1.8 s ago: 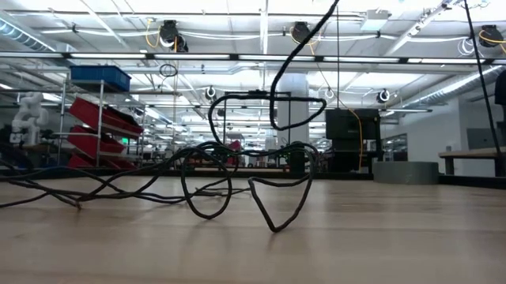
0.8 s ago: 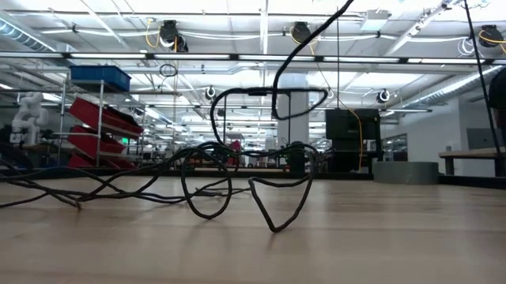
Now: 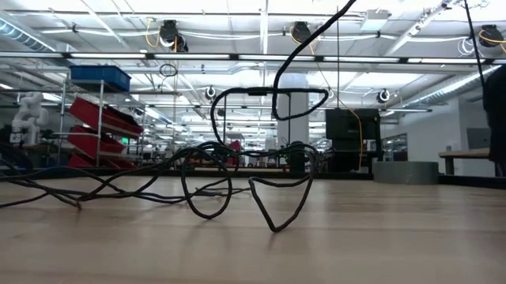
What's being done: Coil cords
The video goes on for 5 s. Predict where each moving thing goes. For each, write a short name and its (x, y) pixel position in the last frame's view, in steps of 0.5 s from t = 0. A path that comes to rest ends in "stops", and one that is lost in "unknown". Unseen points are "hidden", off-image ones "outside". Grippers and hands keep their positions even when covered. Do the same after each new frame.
black cord: (210, 151) (200, 150) (194, 149) stops

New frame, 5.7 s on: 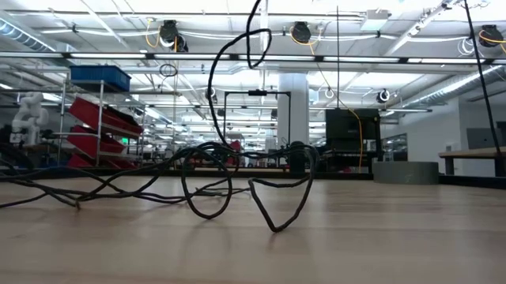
black cord: (193, 148) (187, 149) (180, 149) (175, 149) (174, 144) (173, 139) (178, 146) (186, 157) (193, 165) (195, 167) (198, 170)

